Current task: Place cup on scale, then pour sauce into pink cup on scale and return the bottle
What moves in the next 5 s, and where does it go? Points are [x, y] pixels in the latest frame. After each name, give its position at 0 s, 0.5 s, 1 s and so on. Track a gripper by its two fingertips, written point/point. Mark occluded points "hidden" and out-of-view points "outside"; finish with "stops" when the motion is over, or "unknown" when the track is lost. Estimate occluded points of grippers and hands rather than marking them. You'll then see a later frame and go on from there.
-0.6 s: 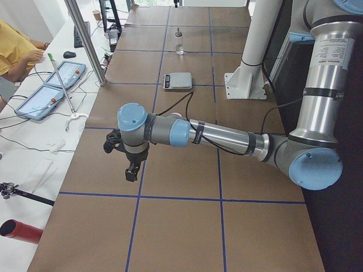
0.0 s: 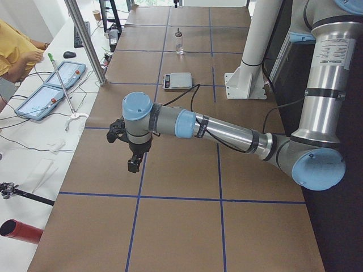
pink cup: hidden hidden [176, 122] [176, 122] [176, 122] [176, 122] [175, 118] [170, 102] [171, 84] [174, 74] [176, 75]
robot's left gripper: [137, 170]/[146, 151] [141, 157]/[151, 140] [159, 136]/[165, 122] [168, 133]/[172, 120] [168, 130]/[172, 118] [172, 129]/[176, 118] [174, 125]/[176, 120] [169, 111]/[169, 111] [171, 83]/[171, 83] [176, 72]/[176, 71] [179, 75]/[179, 74]
robot's right gripper: [178, 6]/[179, 1] [178, 7]/[179, 3] [177, 10]/[177, 6] [177, 10]/[177, 7] [178, 11]/[178, 7] [178, 12]/[178, 8] [178, 12]/[178, 8] [178, 12]/[178, 8] [177, 12]/[177, 8] [177, 14]/[175, 11] [177, 18]/[176, 15]

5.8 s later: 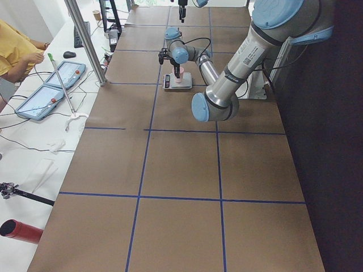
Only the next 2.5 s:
robot's left gripper: [179, 78]/[179, 74] [176, 76]/[176, 71] [160, 88]/[162, 83] [149, 100]/[152, 95] [144, 105]/[147, 100] [143, 105]/[147, 100]
robot's right gripper: [185, 21]/[183, 19] [189, 27]/[187, 24] [190, 39]/[190, 35] [188, 43]/[189, 38] stops

